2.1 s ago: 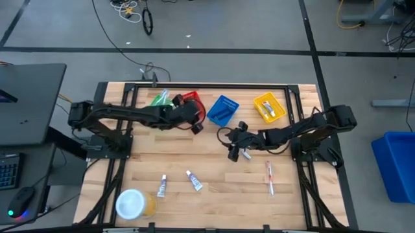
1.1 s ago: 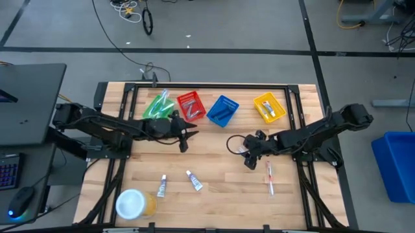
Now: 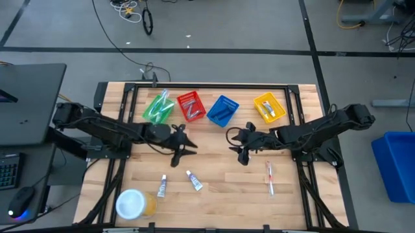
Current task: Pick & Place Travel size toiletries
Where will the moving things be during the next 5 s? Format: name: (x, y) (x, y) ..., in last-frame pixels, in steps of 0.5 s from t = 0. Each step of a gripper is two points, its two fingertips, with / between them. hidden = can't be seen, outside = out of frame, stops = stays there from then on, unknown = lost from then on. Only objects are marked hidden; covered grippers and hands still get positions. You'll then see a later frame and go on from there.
white toothpaste tube: (195, 181) (195, 181) (193, 179) (195, 173) (203, 163) (211, 153) (215, 149) (215, 148) (215, 148) hidden hidden
robot's left gripper: (198, 147)/(197, 152) (197, 161)/(195, 169) (195, 173)/(192, 180) (193, 173)/(191, 177) (206, 158)/(205, 161) (213, 148)/(213, 151) stops
robot's right gripper: (230, 147)/(232, 139) (228, 147)/(231, 139) (228, 147)/(230, 140) (227, 148)/(230, 140) (223, 155)/(224, 146) (217, 152)/(219, 142) (216, 150)/(217, 146) (216, 149)/(217, 147) (224, 150)/(224, 148) (255, 111)/(256, 110) (267, 107)/(269, 106)

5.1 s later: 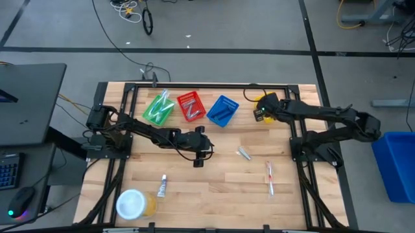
wrapped red and white toothbrush: (270, 179) (270, 179) (270, 179) (270, 179) (271, 179) (271, 179) (272, 176) (259, 168) (237, 152) (229, 139) (224, 132)
robot's left gripper: (214, 146)/(214, 152) (214, 146)/(214, 152) (214, 146)/(214, 152) (214, 146)/(214, 152) (214, 146)/(214, 152) (214, 146)/(214, 152) (214, 146)/(214, 152) (214, 146)/(215, 152) (221, 144)/(222, 149) (224, 137)/(226, 142) (224, 135)/(226, 140)
robot's right gripper: (267, 108)/(269, 107) (270, 112)/(275, 111) (257, 113)/(264, 109) (264, 147)/(269, 144) (267, 166)/(274, 163) (267, 173)/(274, 170) (270, 170)/(275, 168) (254, 162)/(255, 162) (230, 140)/(230, 139) (227, 130)/(227, 129) (222, 129)/(222, 128)

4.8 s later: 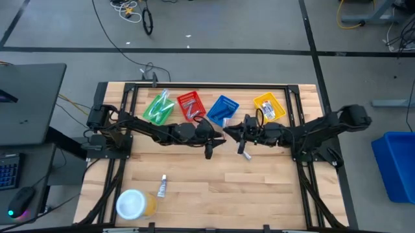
wrapped red and white toothbrush: (224, 131) (223, 132) (218, 131) (182, 106) (164, 98) (162, 103) (161, 106) stops
small gray toiletry bottle: (244, 153) (244, 153) (244, 153) (244, 153) (244, 153) (244, 153) (244, 153) (245, 153) (245, 153) (245, 153) (231, 150)
robot's left gripper: (224, 136)/(226, 141) (225, 137)/(225, 139) (219, 136)/(220, 137) (184, 109)/(184, 109) (163, 102)/(164, 102) (158, 108)/(160, 109) (159, 106)/(164, 109) (167, 108)/(172, 112) (182, 111)/(187, 115) (185, 112)/(189, 116) (197, 118)/(200, 123)
robot's right gripper: (223, 129)/(224, 128) (222, 129)/(222, 129) (222, 132)/(223, 128) (222, 134)/(225, 128) (222, 134)/(225, 129) (222, 134)/(225, 129) (222, 135)/(225, 129) (231, 147)/(234, 140) (243, 155)/(246, 148) (246, 157)/(248, 152) (229, 152)/(229, 150)

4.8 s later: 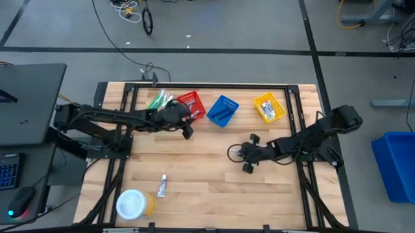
small gray toiletry bottle: (239, 153) (219, 145) (212, 143) (210, 141) (208, 142) (207, 142) (207, 142) (207, 141) (206, 136) hidden hidden
robot's left gripper: (192, 114)/(195, 118) (202, 129)/(203, 135) (205, 136)/(205, 143) (206, 140)/(205, 146) (208, 140)/(207, 147) (209, 140)/(208, 147) (209, 140)/(208, 147) (209, 142)/(208, 145) (204, 135)/(204, 137) (193, 105)/(194, 106) (195, 103)/(197, 106)
robot's right gripper: (239, 154)/(239, 153) (219, 147)/(220, 145) (212, 145)/(213, 142) (211, 143)/(211, 141) (209, 144)/(209, 142) (209, 145)/(209, 143) (209, 145)/(208, 142) (209, 145)/(208, 142) (210, 141)/(212, 132) (218, 146)/(220, 137) (218, 145)/(220, 138)

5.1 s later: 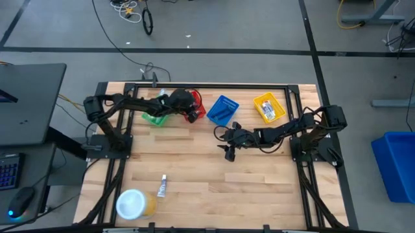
white toothpaste tube: (162, 186) (162, 186) (162, 186) (162, 186) (163, 186) (164, 186) (179, 175) (199, 161) hidden hidden (222, 110)
robot's left gripper: (196, 103)/(198, 106) (196, 101)/(199, 107) (197, 136)/(199, 143) (173, 164)/(179, 167) (161, 182)/(168, 185) (159, 185)/(166, 188) (175, 177)/(176, 178) (211, 148)/(211, 149) (215, 119)/(216, 120) (214, 111)/(215, 112) (213, 104)/(214, 105)
robot's right gripper: (218, 145)/(220, 138) (218, 146)/(220, 138) (216, 149)/(217, 140) (213, 148)/(214, 139) (213, 150)/(214, 140) (213, 150)/(214, 140) (213, 150)/(214, 140) (214, 154)/(214, 143) (212, 139)/(216, 131) (214, 129)/(218, 122) (242, 117)/(247, 112)

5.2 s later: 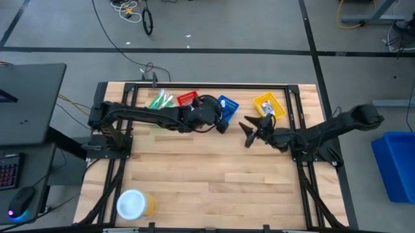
white toothpaste tube: (222, 110) (230, 109) (230, 109) (229, 108) (229, 108) (232, 107) (239, 104) (261, 100) (266, 106) (269, 109) hidden
robot's left gripper: (221, 106)/(222, 107) (229, 106)/(231, 107) (229, 105)/(231, 106) (229, 105)/(230, 106) (228, 104)/(230, 105) (227, 101)/(231, 105) (213, 100)/(218, 104) (209, 104)/(214, 108) (209, 103)/(213, 107) (202, 106)/(206, 111) (162, 85)/(168, 89)
robot's right gripper: (240, 121)/(245, 116) (230, 123)/(234, 116) (225, 118)/(228, 112) (225, 115)/(226, 114) (226, 115)/(226, 114) (227, 113)/(227, 113) (237, 108)/(237, 108) (260, 107)/(260, 107) (270, 112)/(270, 112) (267, 113)/(270, 113) (253, 111)/(254, 109)

